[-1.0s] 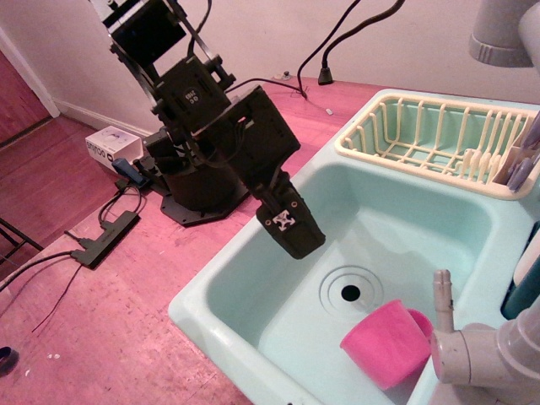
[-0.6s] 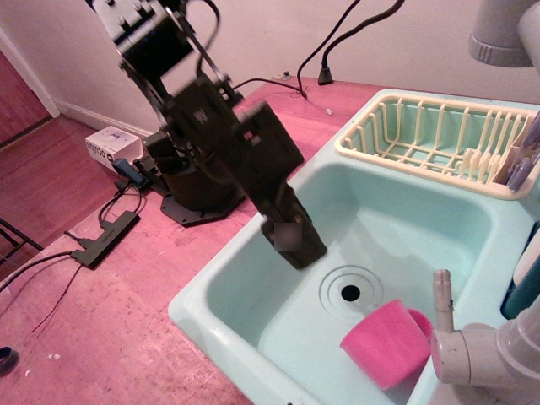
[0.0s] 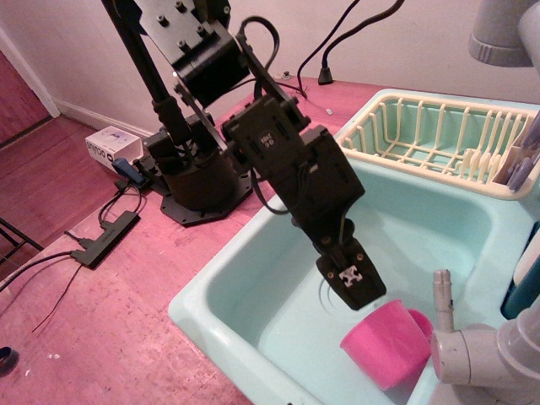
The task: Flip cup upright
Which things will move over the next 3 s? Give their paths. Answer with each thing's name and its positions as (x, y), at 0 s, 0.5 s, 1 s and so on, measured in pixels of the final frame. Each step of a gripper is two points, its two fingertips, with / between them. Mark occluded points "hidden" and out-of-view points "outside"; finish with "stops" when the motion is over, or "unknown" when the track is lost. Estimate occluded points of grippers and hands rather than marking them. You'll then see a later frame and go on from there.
pink plastic cup: (387, 343) (387, 343) (387, 343) (369, 328) (331, 262) (302, 249) (305, 283)
black robot gripper: (370, 300)/(352, 273) (391, 340)/(368, 305) (407, 380)/(381, 338) (389, 362)/(382, 351) (345, 292)/(341, 283) (309, 279)/(307, 270) (310, 320)/(309, 311)

